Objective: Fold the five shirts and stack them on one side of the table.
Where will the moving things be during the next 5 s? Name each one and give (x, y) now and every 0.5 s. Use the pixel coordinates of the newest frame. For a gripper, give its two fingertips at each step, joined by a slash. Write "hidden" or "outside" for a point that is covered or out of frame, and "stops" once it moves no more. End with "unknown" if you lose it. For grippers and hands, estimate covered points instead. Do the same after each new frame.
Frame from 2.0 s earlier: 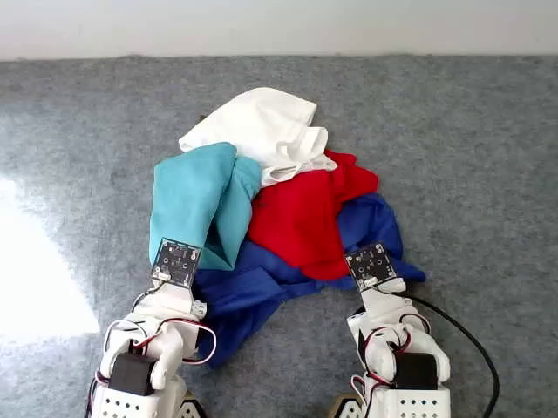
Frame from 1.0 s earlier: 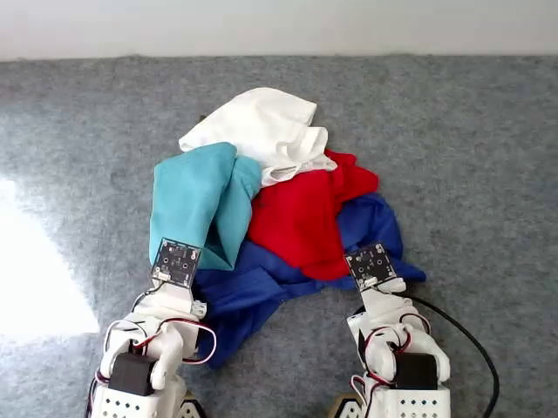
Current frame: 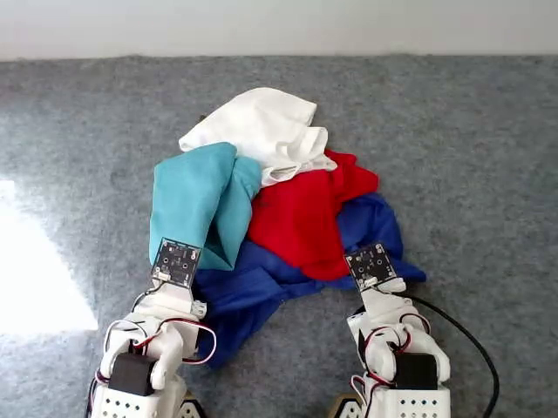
teal shirt: (202, 204) (202, 204) (202, 204) (202, 204) (202, 204) (202, 204) (202, 204) (202, 204) (202, 204) (202, 200) (180, 177)
blue shirt: (284, 268) (284, 268) (284, 268) (284, 268) (284, 268) (284, 268) (284, 268) (284, 268) (284, 268) (283, 268) (255, 259)
left gripper: (171, 324)/(178, 326) (171, 324)/(178, 326) (171, 324)/(178, 326) (171, 324)/(178, 326) (174, 323)/(181, 326) (180, 322)/(186, 327) (168, 286)/(175, 293) (170, 242)/(189, 262) (191, 221)/(228, 262) (203, 219)/(226, 242) (180, 191)/(189, 199)

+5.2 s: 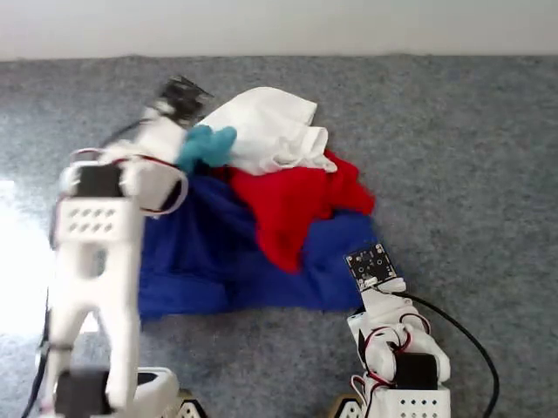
teal shirt: (166, 164) (22, 104) (11, 134) (44, 206) (45, 220) (37, 218) (21, 225) stops
blue shirt: (237, 253) (96, 219) (60, 227) (91, 253) (94, 257) (87, 254) (78, 258) stops
red shirt: (295, 199) (288, 208) (288, 208) (288, 208) (288, 208) (288, 208) (288, 208) (288, 208) (288, 208) (278, 196) (203, 140)
white shirt: (262, 135) (262, 137) (262, 137) (262, 137) (262, 137) (262, 137) (262, 137) (262, 137) (262, 136) (257, 126) (211, 88)
left gripper: (162, 172)/(171, 179) (0, 146)/(9, 152) outside (0, 205)/(37, 207) (16, 222)/(42, 225) (37, 244)/(48, 247) (61, 206)/(89, 216) (173, 169)/(212, 188) (239, 164)/(271, 182) (247, 156)/(265, 167) (162, 99)/(172, 103)

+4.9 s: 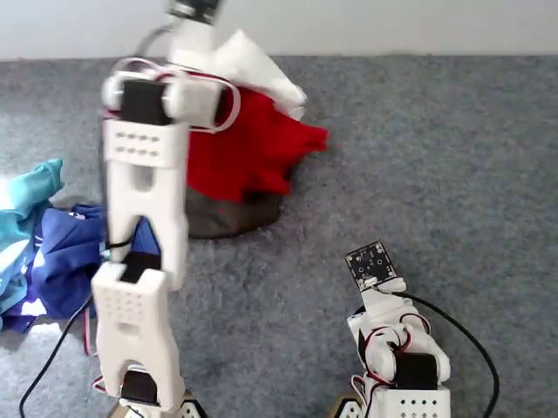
red shirt: (237, 143) (68, 131) (10, 179) (17, 289) stops
white shirt: (237, 85) (106, 100) (33, 170) (24, 192) stops
dark olive shirt: (237, 177) (237, 177) (237, 177) (237, 177) (237, 177) (237, 177) (260, 144) (256, 153) (224, 202) (218, 212) (218, 212)
left gripper: (197, 98)/(208, 102) (22, 103)/(31, 106) outside outside outside (220, 181)/(260, 215) (257, 146)/(268, 155) (223, 141)/(241, 150) (148, 173)/(183, 185) (120, 227)/(146, 235) (93, 246)/(104, 250)

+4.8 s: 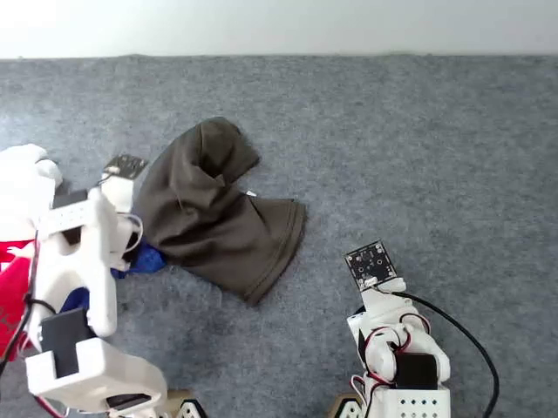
blue shirt: (87, 259) (71, 254) (67, 254) stops
white shirt: (24, 192) (18, 185) (15, 179) (13, 174) stops
left gripper: (116, 248)/(127, 253) (66, 244)/(77, 246) (70, 217)/(86, 219) (78, 202)/(99, 203) (84, 210)/(107, 212) (84, 214)/(108, 215) stops
right gripper: (373, 320)/(366, 323) (373, 320)/(366, 323) (373, 320)/(366, 323) (376, 318)/(369, 321) (373, 294)/(365, 297) (345, 235)/(334, 239) (315, 194)/(300, 201) (291, 194)/(272, 203) (288, 195)/(269, 204) (290, 198)/(276, 205) (292, 201)/(283, 206)

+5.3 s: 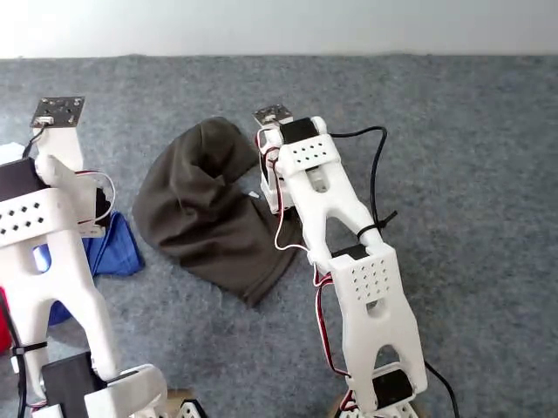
dark olive shirt: (218, 212) (219, 206) (259, 184) (310, 200) (309, 228) (306, 228) (303, 228) (299, 230) (290, 240) (283, 247) (283, 247)
left gripper: (84, 216)/(108, 217) (84, 216)/(108, 217) (81, 196)/(108, 200) (123, 183)/(153, 192) (173, 171)/(199, 180) (183, 176)/(203, 184) (193, 181)/(206, 187) (203, 184)/(213, 192) (214, 183)/(235, 203) (226, 180)/(254, 210) (239, 176)/(259, 196)
right gripper: (293, 201)/(288, 205) (302, 172)/(296, 176) (355, 137)/(348, 142) (408, 212)/(400, 218) (407, 244)/(400, 249) (413, 252)/(406, 256) (419, 259)/(412, 264) (422, 268)/(415, 272) (415, 278)/(408, 282) (410, 286)/(403, 290) (411, 286)/(404, 290)

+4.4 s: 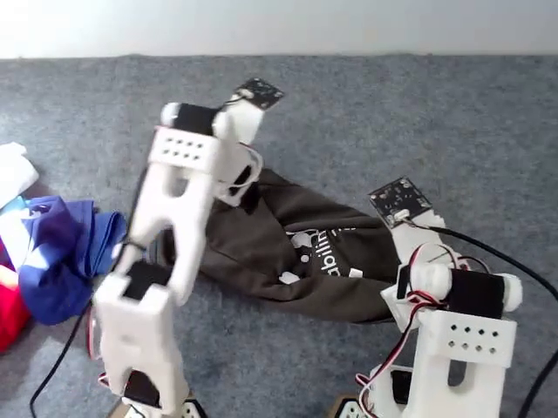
dark olive shirt: (283, 247) (283, 247) (283, 247) (283, 246) (272, 207) (275, 237) (264, 255) (264, 255) (270, 253) stops
left gripper: (223, 181)/(253, 212) (236, 177)/(258, 199) (249, 173)/(263, 186) (256, 166)/(263, 172) (181, 131)/(189, 136) (157, 200)/(166, 206) (175, 246)/(191, 261) (167, 243)/(190, 270) (162, 254)/(185, 286) (174, 265)/(193, 299) (184, 271)/(197, 301)
right gripper: (410, 286)/(403, 290) (411, 286)/(404, 290) (412, 286)/(405, 290) (412, 286)/(405, 290) (438, 258)/(430, 262) (418, 261)/(412, 266) (400, 266)/(393, 270) (410, 267)/(403, 271) (431, 269)/(424, 273) (438, 270)/(431, 273) (437, 270)/(430, 273)

